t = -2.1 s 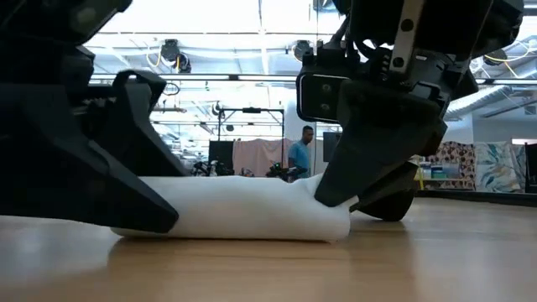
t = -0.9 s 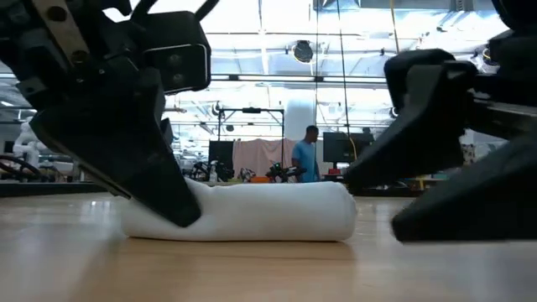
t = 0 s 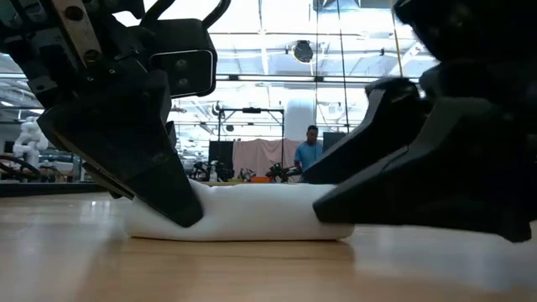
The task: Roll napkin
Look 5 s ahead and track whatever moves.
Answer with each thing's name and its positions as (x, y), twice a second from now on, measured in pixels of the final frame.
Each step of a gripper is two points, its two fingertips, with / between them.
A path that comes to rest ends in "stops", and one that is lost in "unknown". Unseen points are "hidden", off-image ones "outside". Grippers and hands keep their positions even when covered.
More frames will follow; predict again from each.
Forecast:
white cloth napkin: (238, 212) (238, 212) (209, 209) (206, 206) (204, 204) (201, 201) (198, 205) (194, 209) (190, 212) (186, 207) (162, 211)
robot's left gripper: (168, 254)/(167, 252) (167, 254)/(167, 252) (103, 239)/(79, 232) (145, 137)/(93, 142) (171, 181)/(127, 231) (148, 225)/(144, 229) (134, 229)/(128, 233) (139, 245)/(134, 246) (128, 257)/(123, 258) (93, 228)/(59, 232) (127, 114)/(52, 101)
robot's right gripper: (314, 210)/(305, 180) (309, 233)/(304, 222) (298, 237)/(298, 239) (273, 198)/(275, 207) (270, 193)/(273, 203) (332, 222)/(325, 239) (370, 143)/(330, 125) (288, 211)/(274, 167) (271, 237)/(269, 215) (269, 245)/(269, 242) (255, 236)/(257, 239)

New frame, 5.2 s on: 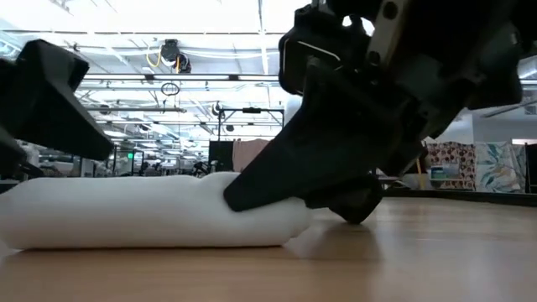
white cloth napkin: (153, 212) (158, 211) (162, 209) (172, 209) (185, 212) (186, 212) (186, 211) (188, 207) (188, 208) (203, 208) (228, 206)
robot's left gripper: (103, 150)/outside (83, 190)/outside (82, 229)/(75, 231) (84, 225)/(81, 225) (106, 234)/(103, 234) (98, 237)/(94, 237) (108, 231)/(105, 231) (121, 102)/(72, 78) (139, 183)/(81, 233) (153, 227)/(140, 240) (179, 205)/(173, 206)
robot's right gripper: (241, 217)/(244, 223) (228, 194)/(231, 203) (270, 185)/(265, 201) (331, 143)/(301, 123) (281, 229)/(268, 189) (273, 210)/(266, 178) (267, 224)/(265, 215) (269, 230)/(270, 228) (264, 242)/(266, 243) (278, 228)/(276, 228) (383, 131)/(338, 121)

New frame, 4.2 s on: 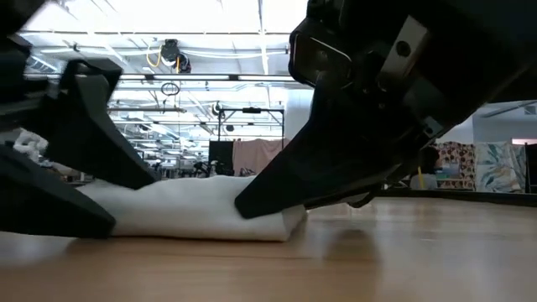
white cloth napkin: (187, 209) (213, 207) (239, 206) (264, 204) (267, 204) (268, 204) (264, 204) (253, 205) (243, 209) (251, 211) (232, 211)
robot's left gripper: (154, 191)/(110, 236) (148, 211)/(143, 215) (204, 214)/(201, 213) (227, 209)/(227, 203) (225, 206)/(225, 199) (224, 205)/(225, 196) (198, 173)/(189, 161) (169, 132)/(137, 138) (182, 185)/(157, 216) (192, 216)/(166, 247) (161, 230)/(153, 235)
robot's right gripper: (264, 244)/(265, 245) (354, 211)/(326, 203) (368, 150)/(336, 136) (351, 196)/(340, 176) (326, 220)/(317, 202) (332, 221)/(330, 217) (342, 230)/(340, 227) (324, 243)/(323, 242) (326, 248)/(325, 250) (318, 238)/(316, 241) (367, 179)/(342, 192)

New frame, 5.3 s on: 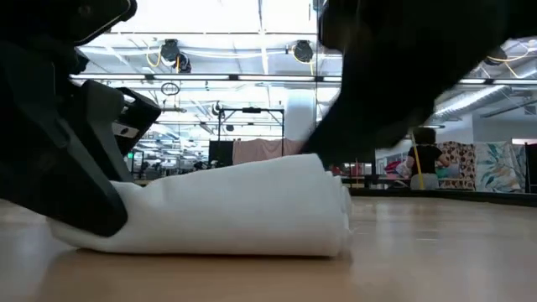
white cloth napkin: (204, 211) (237, 209) (271, 207) (272, 207) (274, 209) (281, 209) (288, 209) (287, 208) (274, 209) (258, 210) (248, 212)
robot's left gripper: (128, 231)/(118, 234) (178, 233)/(170, 234) (204, 237)/(200, 235) (213, 228)/(210, 224) (221, 225)/(218, 221) (227, 222)/(226, 218) (249, 123)/(237, 94) (262, 212)/(257, 220) (218, 202)/(209, 206) (199, 130)/(178, 131) (219, 224)/(184, 234)
robot's right gripper: (296, 162)/(301, 169) (292, 221)/(292, 220) (296, 212)/(296, 211) (374, 149)/(358, 152) (358, 202)/(325, 167) (333, 235)/(321, 210) (338, 238)/(331, 225) (338, 237)/(332, 225) (334, 244)/(331, 237) (309, 252)/(307, 249) (317, 259)/(312, 255)

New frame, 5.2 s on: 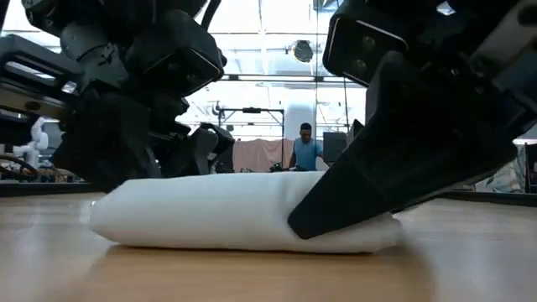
white cloth napkin: (245, 213) (230, 212) (228, 211) (232, 213) (238, 214) (225, 212) (219, 211) (278, 203) (285, 207) (284, 209) (280, 209)
robot's left gripper: (197, 239)/(154, 245) (165, 246)/(110, 248) (123, 137)/(63, 132) (148, 175)/(71, 208) (171, 230)/(114, 283) (148, 214)/(135, 219) (128, 224)/(113, 228) (186, 195)/(174, 196) (205, 221)/(198, 220) (204, 224)/(199, 220) (206, 223)/(204, 217)
robot's right gripper: (319, 258)/(316, 258) (314, 233)/(315, 247) (299, 218)/(303, 235) (293, 219)/(298, 235) (292, 217)/(296, 233) (315, 230)/(313, 251) (355, 159)/(342, 171) (329, 240)/(329, 239) (325, 241)/(325, 241) (368, 158)/(361, 159) (413, 183)/(362, 151)

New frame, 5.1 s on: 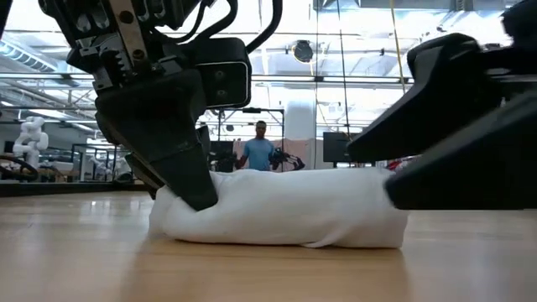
white cloth napkin: (279, 209) (278, 207) (271, 200) (271, 204) (266, 205) (259, 205) (253, 206) (250, 207) (249, 206) (256, 197) (243, 200)
robot's left gripper: (206, 223)/(204, 217) (205, 223)/(203, 217) (191, 144)/(177, 120) (194, 58)/(166, 46) (198, 174)/(156, 214) (224, 188)/(170, 253) (197, 160)/(157, 207) (189, 150)/(118, 225) (206, 188)/(160, 237) (201, 187)/(194, 190) (195, 197)/(190, 195)
robot's right gripper: (387, 191)/(351, 156) (315, 212)/(311, 202) (323, 225)/(323, 224) (323, 244)/(324, 245) (314, 246)/(316, 249) (300, 238)/(302, 241) (299, 237)/(301, 240) (296, 233)/(299, 237) (291, 229)/(294, 234) (319, 193)/(318, 207) (401, 137)/(351, 135)

